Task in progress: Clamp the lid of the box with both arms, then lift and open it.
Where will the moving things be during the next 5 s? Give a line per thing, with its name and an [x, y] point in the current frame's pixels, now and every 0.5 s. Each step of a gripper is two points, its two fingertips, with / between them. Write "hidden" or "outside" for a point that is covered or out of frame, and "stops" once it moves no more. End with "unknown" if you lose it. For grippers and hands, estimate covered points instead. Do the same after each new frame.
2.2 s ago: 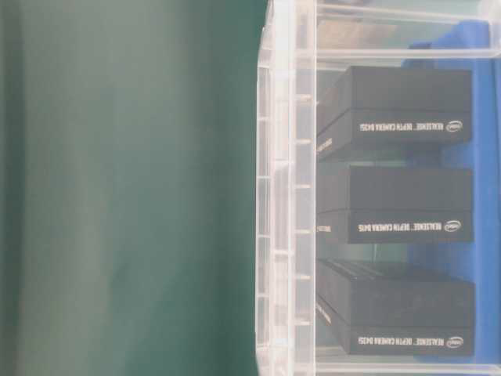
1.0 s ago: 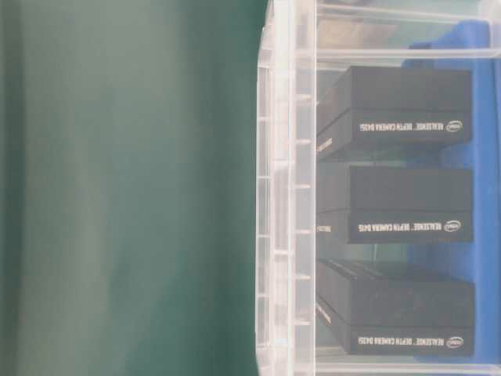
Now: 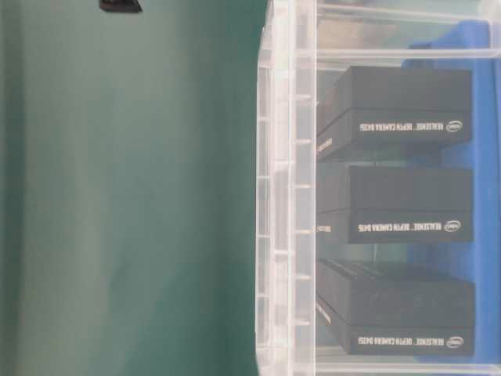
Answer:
clear plastic lid: [274, 205] [274, 205] [274, 205] [274, 205] [274, 204] [272, 202] [270, 201] [247, 203] [218, 204] [201, 206] [195, 207]
right gripper: outside outside outside outside [297, 8]/[297, 3] [297, 11]/[297, 6] [296, 12]/[296, 7] [285, 10]/[283, 5] [264, 11]/[263, 5] outside outside

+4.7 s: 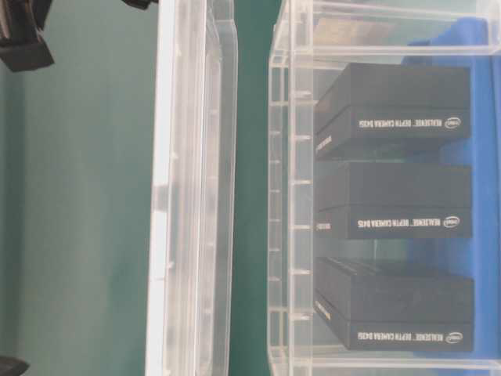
clear plastic lid: [197, 208] [193, 206] [234, 204] [298, 202] [387, 203] [482, 204] [498, 204] hidden hidden hidden hidden

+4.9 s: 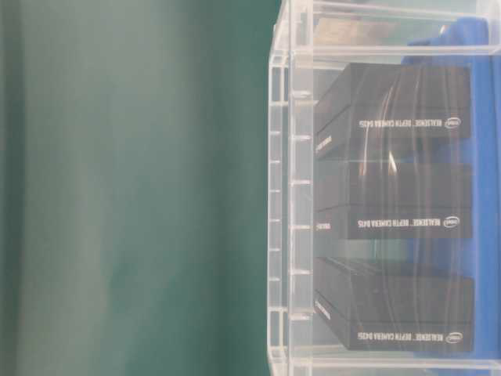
right gripper: outside outside outside [142, 31]/[149, 23] [152, 28]/[159, 22] [163, 29]/[171, 23] stops

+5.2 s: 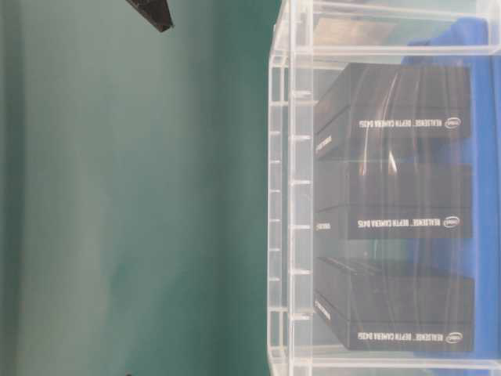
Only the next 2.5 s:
right gripper: [164, 31]/[171, 26] [163, 31]/[171, 26] [162, 32]/[170, 27] [158, 33]/[167, 29] [155, 35]/[163, 29] [153, 35]/[161, 30]

